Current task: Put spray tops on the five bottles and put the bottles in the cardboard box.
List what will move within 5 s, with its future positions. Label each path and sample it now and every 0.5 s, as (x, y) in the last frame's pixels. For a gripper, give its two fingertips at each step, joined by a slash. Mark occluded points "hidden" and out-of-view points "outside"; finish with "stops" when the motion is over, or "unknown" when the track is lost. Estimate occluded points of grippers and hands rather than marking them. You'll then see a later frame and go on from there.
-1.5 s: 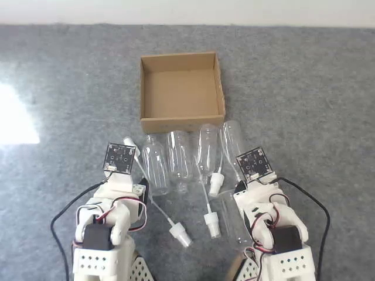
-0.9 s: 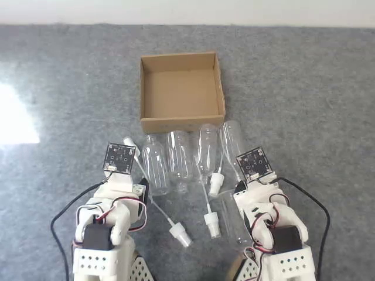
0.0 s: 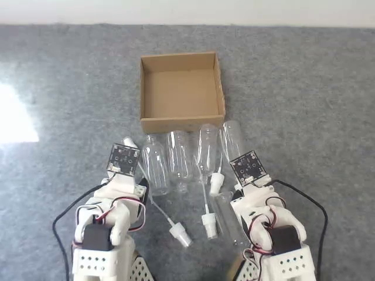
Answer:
left gripper: (133, 181)/(140, 182) (125, 160)/(131, 161) stops
right gripper: (237, 193)/(243, 190) (261, 183)/(268, 182) (270, 168)/(285, 162) (257, 142)/(265, 139) (237, 139)/(251, 133) (218, 135)/(238, 128) (198, 131)/(224, 123) (196, 137)/(222, 129) (193, 144)/(220, 136) (191, 150)/(218, 142) (192, 143)/(217, 138)

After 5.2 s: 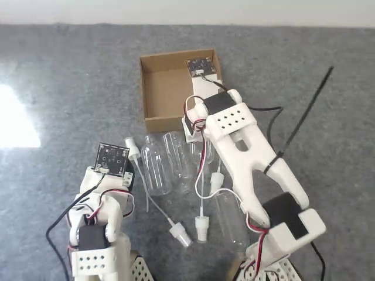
clear plastic bottle: (203, 145) (215, 131) (244, 127) (267, 131) (276, 143) (283, 153) (287, 158) (286, 163) (285, 167) stops
right gripper: (192, 140)/(217, 136) (206, 123)/(231, 125) (236, 115)/(260, 126) (262, 116)/(283, 134) (274, 128)/(290, 149) (286, 139)/(295, 163) (292, 143)/(297, 169) (291, 146)/(296, 175) (291, 149)/(295, 180) (289, 150)/(298, 181) (284, 152)/(303, 180)

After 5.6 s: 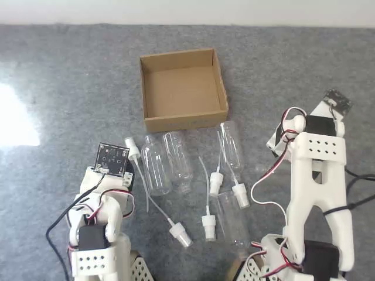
right gripper: (279, 153)/(310, 178) (275, 160)/(313, 169) (275, 167)/(310, 161) (277, 175)/(303, 154) (278, 182)/(296, 148) (278, 186)/(293, 151) (278, 187)/(295, 153) (275, 182)/(297, 157) (273, 177)/(299, 161) (271, 175)/(294, 161) (270, 175)/(292, 161)

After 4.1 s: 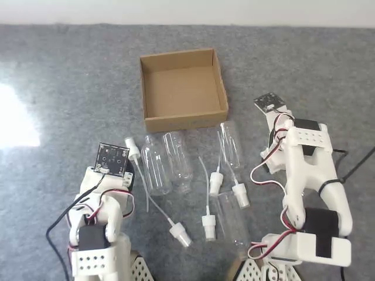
clear plastic bottle: hidden hidden hidden hidden (280, 170) (269, 159) (265, 153) (269, 151) (277, 146) (283, 145) (282, 144)
left gripper: (123, 160)/(129, 161) (123, 160)/(129, 161) (123, 160)/(129, 161) (123, 160)/(129, 161) (123, 160)/(129, 161) (123, 160)/(129, 161) (123, 160)/(129, 161) (119, 162)/(130, 165) (109, 162)/(131, 167) (94, 151)/(126, 159) (96, 149)/(126, 154)
right gripper: (274, 177)/(298, 161) (271, 175)/(292, 160) (270, 175)/(292, 161) (269, 174)/(292, 161) (267, 172)/(290, 159) (253, 157)/(280, 148) (245, 140)/(274, 133) (249, 134)/(280, 128) (259, 131)/(291, 130) (269, 128)/(300, 132) (268, 127)/(300, 132)

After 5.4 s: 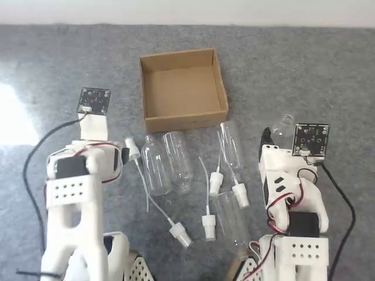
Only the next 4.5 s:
clear plastic bottle: (282, 144) (282, 144) (282, 144) (282, 144) (282, 144) (282, 144) (274, 141) (256, 133) (237, 133) (217, 138)
white spray top with tube: (138, 165) (138, 165) (138, 165) (139, 166) (137, 168) (134, 168) (130, 166) (124, 163) (118, 157) (113, 150)
clear plastic bottle: (156, 166) (156, 166) (157, 167) (160, 167) (163, 166) stops
clear plastic bottle: (178, 160) (178, 160) (180, 160) (185, 159) (188, 158) stops
left gripper: (97, 148)/(127, 150) (105, 147)/(132, 148) (114, 147)/(138, 147) (123, 149)/(145, 149) (127, 149)/(145, 149) (130, 148)/(141, 149) (126, 146)/(137, 147) (119, 142)/(130, 142) (111, 135)/(122, 134) (103, 128)/(115, 125)
right gripper: (268, 127)/(299, 132) (268, 127)/(299, 132) (268, 127)/(299, 132) (268, 127)/(299, 132) (268, 127)/(299, 132) (268, 127)/(299, 132) (259, 125)/(290, 127) (238, 121)/(268, 116) (217, 123)/(245, 113) (196, 130)/(223, 115)

